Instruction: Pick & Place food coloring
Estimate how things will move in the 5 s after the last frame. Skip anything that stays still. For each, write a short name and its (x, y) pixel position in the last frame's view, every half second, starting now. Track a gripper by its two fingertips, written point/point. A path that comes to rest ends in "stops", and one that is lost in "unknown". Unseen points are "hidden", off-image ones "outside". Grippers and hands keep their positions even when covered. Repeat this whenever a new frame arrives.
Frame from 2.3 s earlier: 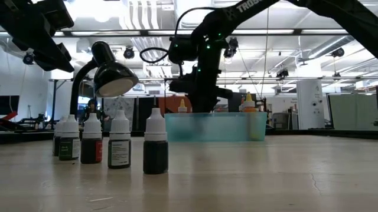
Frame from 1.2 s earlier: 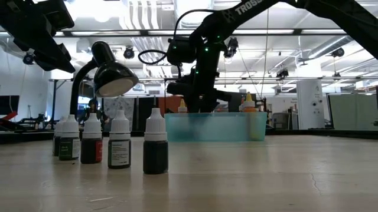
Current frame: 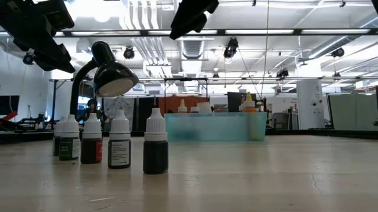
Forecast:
robot's right gripper: (174, 31)/(173, 39) (164, 40)/(170, 55) (178, 32)/(178, 49) (205, 13)/(178, 41) (170, 95)/(153, 103) (162, 104)/(154, 110) (177, 98)/(165, 105) (175, 97)/(163, 104) (150, 89)/(143, 98) (153, 127)/(151, 125) (148, 126)/(153, 127)

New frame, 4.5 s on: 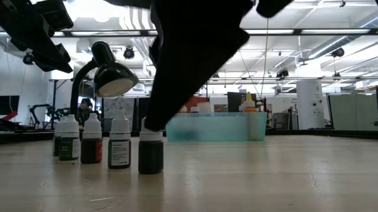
dark food coloring bottle: (151, 142) (151, 142) (151, 142) (150, 141) (178, 112) (194, 106) (207, 101) hidden hidden hidden hidden
robot's right gripper: (153, 127)/(151, 125) (148, 126)/(153, 127) (146, 127)/(150, 128) (146, 129)/(148, 129) (174, 106)/(176, 106) (193, 75)/(197, 75) (204, 103)/(207, 103) (198, 116)/(201, 116) (198, 123)/(203, 123) (196, 121)/(203, 122) (157, 70)/(162, 72)

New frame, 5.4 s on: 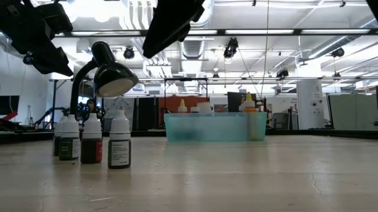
white-capped food coloring bottle: (60, 137) (60, 137) (60, 137) (60, 137) (60, 137) (60, 137) (60, 137) (60, 137) hidden (81, 125) (139, 90)
robot's left gripper: (70, 75)/(64, 67) (69, 75)/(63, 67) (87, 47)/(82, 33) (101, 44)/(92, 31) (93, 81)/(79, 76) (74, 101)/(51, 97) (81, 119)/(58, 118) (77, 129)/(58, 128) (69, 136)/(57, 136) (74, 134)/(67, 134) (137, 86)/(136, 86)
robot's right gripper: (148, 50)/(148, 55) (132, 53)/(136, 68) (147, 77)/(161, 92) (195, 56)/(197, 66) (243, 61)/(235, 68) (267, 91)/(254, 91) (254, 96)/(244, 95) (258, 104)/(248, 102) (248, 103)/(240, 101) (243, 100)/(238, 100) (250, 47)/(254, 51)

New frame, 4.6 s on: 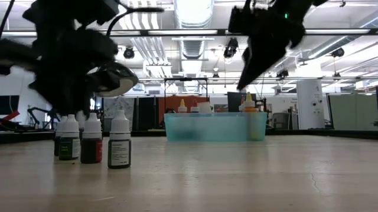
white-capped food coloring bottle: (81, 125) (154, 81) (198, 100) hidden hidden hidden hidden hidden hidden hidden hidden
robot's left gripper: (81, 127)/(77, 127) (152, 81)/(152, 81) (212, 87)/(212, 87) (214, 120)/(214, 120) (212, 125)/(213, 125) (211, 105)/(213, 105) (164, 69)/(160, 67) (85, 93)/(68, 93) (76, 114)/(59, 113) (75, 127)/(57, 127) (68, 138)/(52, 138)
robot's right gripper: (241, 92)/(238, 93) (258, 50)/(263, 54) (264, 55)/(269, 59) (268, 61)/(273, 64) (271, 66)/(276, 68) (271, 66)/(276, 68) (266, 66)/(270, 67) (256, 59)/(259, 61) stops

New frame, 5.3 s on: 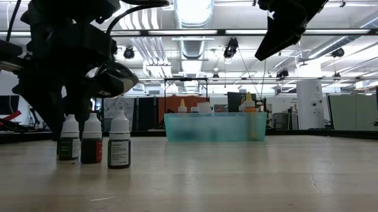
white-capped food coloring bottle: (66, 137) (83, 123) (159, 74) (175, 92) (179, 106) hidden hidden hidden hidden hidden hidden
robot's left gripper: (73, 137)/(62, 137) (88, 130)/(82, 130) (162, 74)/(162, 73) (177, 90)/(178, 90) (184, 102)/(184, 102) (182, 115)/(182, 115) (181, 124)/(181, 124) (179, 125)/(180, 125) (180, 116)/(181, 116) (175, 88)/(173, 86) (121, 96)/(111, 94)

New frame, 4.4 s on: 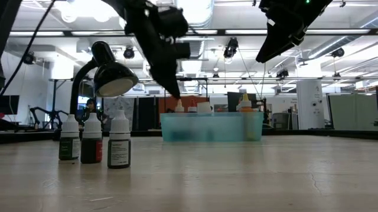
green-label food coloring bottle: (70, 138) (70, 138) (70, 138) (70, 138) (70, 138) (70, 138) (70, 138) (74, 138) (76, 135) (108, 92) (172, 67)
robot's left gripper: (178, 99)/(178, 98) (131, 92)/(123, 90) (86, 91)/(71, 88) (75, 106)/(58, 103) (86, 110)/(50, 104) (86, 128)/(51, 126) (81, 135)/(59, 135) (82, 137)/(71, 137) (79, 136)/(73, 136) (104, 92)/(100, 91) (181, 60)/(181, 59)
robot's right gripper: (257, 62)/(261, 63) (257, 62)/(260, 63) (258, 66)/(263, 73) (278, 99)/(282, 107) (277, 97)/(281, 105) (277, 97)/(281, 105) (274, 98)/(278, 105) (272, 91)/(277, 99) (278, 23)/(279, 34) outside/(338, 5) outside

